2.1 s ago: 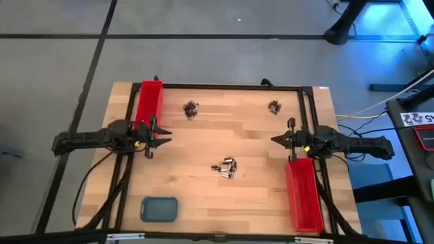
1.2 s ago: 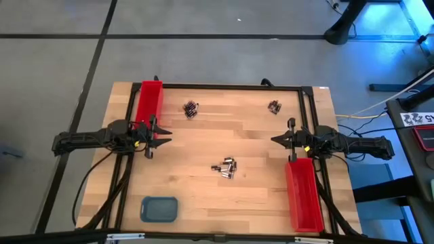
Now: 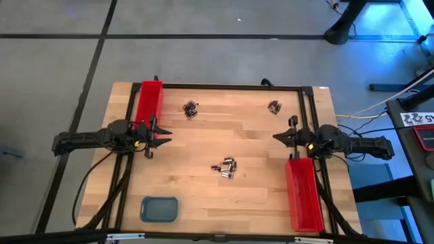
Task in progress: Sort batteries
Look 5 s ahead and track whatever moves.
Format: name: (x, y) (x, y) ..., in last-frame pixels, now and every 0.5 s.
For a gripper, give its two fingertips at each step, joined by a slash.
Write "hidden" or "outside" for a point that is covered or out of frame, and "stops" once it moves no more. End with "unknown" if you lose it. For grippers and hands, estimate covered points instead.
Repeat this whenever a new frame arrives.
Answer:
robot's right gripper: (273, 136)/(273, 136) (275, 117)/(275, 117) (242, 128)/(242, 128) (228, 147)/(228, 146) (230, 156)/(230, 151) (230, 157)/(230, 152) (228, 157)/(227, 152) (228, 158)/(228, 152) (230, 157)/(230, 154) (230, 147)/(230, 146) (254, 152)/(255, 151)

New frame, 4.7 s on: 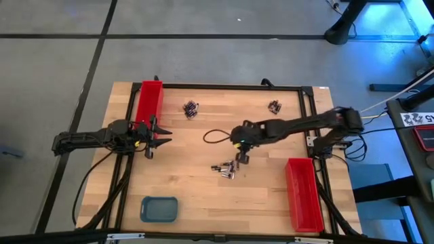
robot's right gripper: (236, 145)/(236, 144) (270, 163)/(270, 163) (303, 185)/(303, 184) (302, 186)/(303, 186) (301, 183)/(301, 183) (299, 186)/(299, 185) (296, 192)/(296, 191) (296, 191)/(296, 190) (296, 192)/(295, 188) (300, 195)/(300, 190) (298, 192)/(298, 186)

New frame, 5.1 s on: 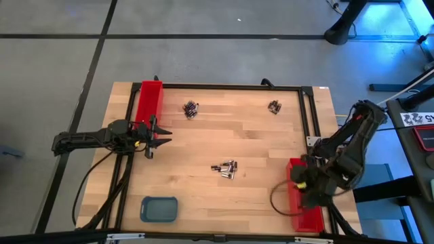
black battery: (301, 207) (302, 218) (303, 224) stops
robot's right gripper: (291, 186)/(292, 181) (256, 149)/(258, 145) (237, 160)/(245, 155) (234, 168)/(240, 165) (234, 166)/(239, 164) (238, 166)/(239, 165) (241, 161)/(241, 161) (266, 153)/(267, 152) (298, 175)/(298, 175) (302, 181)/(302, 180) (297, 180)/(297, 179)

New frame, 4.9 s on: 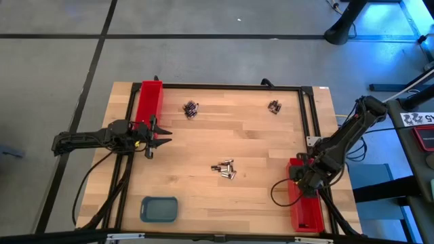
robot's right gripper: (298, 180)/(297, 179) (296, 182)/(296, 182) (299, 186)/(299, 185) (296, 189)/(296, 188) (297, 192)/(296, 188) (305, 200)/(303, 191) (286, 185)/(286, 176) (246, 164)/(248, 156) (230, 168)/(235, 162) (231, 168)/(236, 163) (236, 166)/(237, 165)

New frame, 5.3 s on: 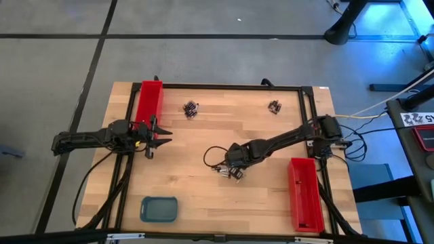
black battery: (303, 224) (303, 224) (303, 224) (303, 224) (303, 224) (303, 223) (302, 216) (301, 212) (300, 208) stops
robot's right gripper: (240, 162)/(240, 161) (262, 162)/(263, 162) (300, 181)/(300, 180) (300, 181)/(300, 180) (297, 177)/(297, 177) (296, 178)/(296, 176) (296, 180)/(295, 179) (296, 182)/(296, 181) (297, 184)/(297, 184) (295, 189)/(295, 188) (293, 183)/(293, 182)

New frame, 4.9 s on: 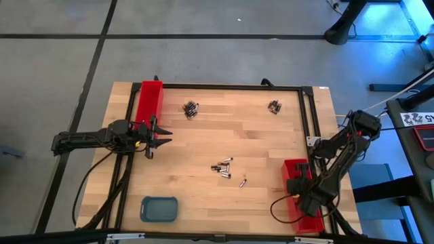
robot's right gripper: (294, 184)/(293, 183) (291, 183)/(291, 179) (297, 185)/(297, 178) (277, 181)/(278, 177) (238, 161)/(239, 160) (219, 165)/(219, 158) (235, 128)/(238, 123) (266, 120)/(269, 116) (270, 113)/(274, 109) (272, 112)/(275, 108) (265, 120)/(269, 116)

